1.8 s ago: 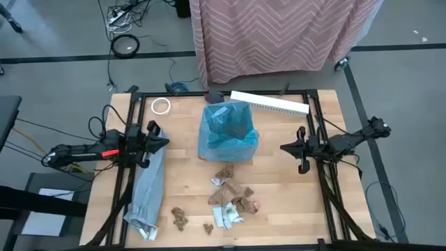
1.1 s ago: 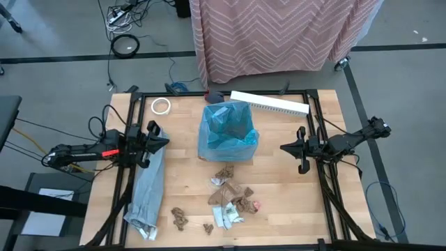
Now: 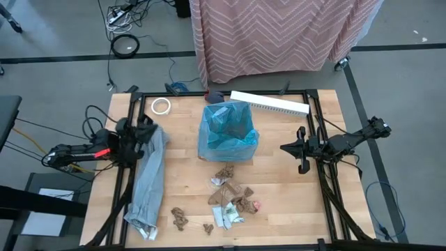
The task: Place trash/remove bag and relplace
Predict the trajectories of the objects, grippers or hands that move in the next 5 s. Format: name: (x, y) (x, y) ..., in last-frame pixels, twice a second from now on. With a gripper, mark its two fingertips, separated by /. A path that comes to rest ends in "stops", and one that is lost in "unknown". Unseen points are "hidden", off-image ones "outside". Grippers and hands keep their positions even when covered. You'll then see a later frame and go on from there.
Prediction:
robot's left gripper: (158, 126)/(158, 126) (151, 119)/(151, 119) (148, 111)/(148, 111) (141, 83)/(141, 83) (146, 75)/(146, 76) (175, 97)/(174, 98) (189, 162)/(189, 165) (185, 209)/(184, 213) (180, 218)/(178, 227) (182, 212)/(180, 220) (177, 210)/(176, 218)
robot's right gripper: (280, 147)/(280, 147) (280, 147)/(280, 147) (309, 118)/(309, 118) (337, 98)/(337, 98) (353, 86)/(353, 86) (324, 97)/(324, 93) (297, 136)/(295, 128) (288, 148)/(289, 140) (286, 151)/(288, 142) stops

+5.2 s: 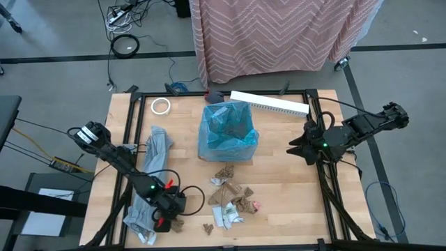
crumpled brown paper: (177, 222) (201, 210) (217, 178) (224, 125) hidden (233, 134) stops
robot's left gripper: (174, 217)/(174, 218) (199, 204)/(199, 204) (212, 169)/(212, 169) (221, 111)/(221, 111) (228, 119)/(228, 124) (205, 119)/(206, 126) (194, 170)/(194, 178) (207, 211)/(206, 218) (209, 224)/(207, 231) (212, 228)/(210, 235) (207, 223)/(207, 224)
robot's right gripper: (287, 151)/(289, 145) (287, 147)/(289, 141) (287, 147)/(290, 140) (284, 146)/(288, 140) (280, 143)/(285, 136) (275, 149)/(280, 140) (273, 157)/(278, 147) (273, 161)/(277, 151) (270, 161)/(276, 151) (268, 162)/(273, 153) (267, 163)/(273, 155)

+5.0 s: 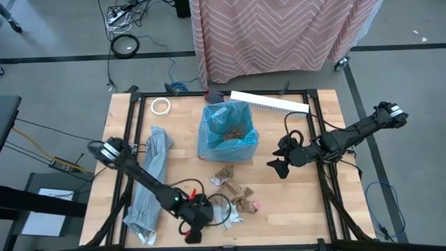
small brown paper scrap: hidden (214, 171) (221, 130) (224, 129) (226, 137) stops
black zip tie: (222, 202) (222, 202) (222, 202) (222, 202) (222, 202) (222, 202) (222, 202) (222, 202) (221, 202) (222, 203) (236, 197)
robot's left gripper: (207, 223)/(207, 224) (214, 168)/(214, 169) (220, 123)/(220, 124) (225, 128)/(226, 134) (210, 169)/(211, 175) (218, 184)/(222, 188) (223, 176)/(228, 178) (224, 172)/(228, 174) (232, 177)/(233, 178) (242, 179)/(242, 179) (248, 169)/(248, 169)

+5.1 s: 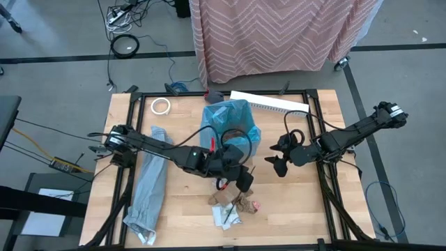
black zip tie: (239, 195) (238, 196) (238, 196) (238, 196) (238, 196) (242, 195) (246, 194) (243, 187) (234, 178) (233, 140) (256, 94)
robot's left gripper: (248, 168)/(248, 168) (234, 185)/(235, 187) (240, 188)/(242, 190) (247, 200)/(250, 203) (237, 197)/(240, 199) (237, 197)/(240, 200) (241, 203)/(241, 203) (243, 199)/(243, 199) (225, 189)/(225, 189) (224, 148)/(224, 148) (249, 88)/(249, 88)
robot's right gripper: (265, 158)/(270, 149) (268, 176)/(266, 162) (264, 178)/(265, 165) (267, 176)/(268, 163) (267, 175)/(268, 162) (266, 175)/(268, 162) (266, 174)/(268, 162) (268, 170)/(270, 159) (271, 165)/(274, 155) (270, 166)/(273, 156) (268, 167)/(271, 157)

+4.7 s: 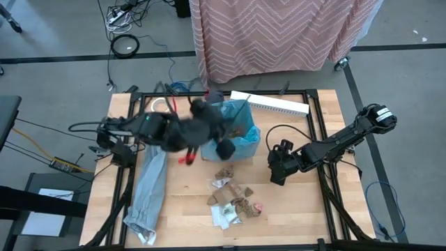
black zip tie: (235, 117) (270, 78) (252, 91) (234, 104) (229, 115) hidden hidden hidden hidden hidden hidden
robot's left gripper: (234, 118)/(234, 118) (256, 94)/(256, 94) (231, 104)/(231, 104) (230, 122)/(230, 122) (229, 123)/(230, 124) (231, 127)/(233, 132) (231, 126)/(234, 134) (213, 120)/(215, 127) (212, 175)/(213, 180) (209, 181)/(210, 186) (207, 181)/(208, 187)
robot's right gripper: (268, 167)/(271, 156) (267, 167)/(272, 157) (267, 168)/(271, 158) (267, 168)/(271, 158) (264, 169)/(268, 159) (263, 169)/(267, 157) (263, 169)/(267, 157) (263, 169)/(268, 157) (257, 176)/(261, 165) (243, 190)/(246, 181) (237, 187)/(241, 178)

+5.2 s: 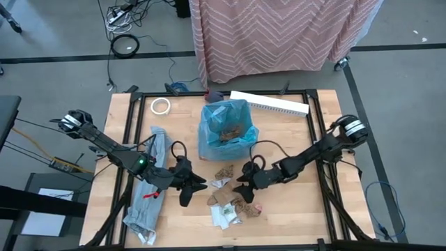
brown cardboard piece: (227, 193) (230, 190) (238, 182) (239, 149) (236, 133) (235, 132) (231, 132) stops
robot's right gripper: (233, 190)/(237, 181) (234, 188)/(234, 188) (247, 183)/(247, 183) (253, 140)/(253, 140) (244, 135)/(244, 135) (245, 129)/(245, 129) (241, 133)/(243, 124) (276, 189)/(274, 176) (267, 214)/(266, 201) (264, 227)/(261, 214) (264, 215)/(264, 214)

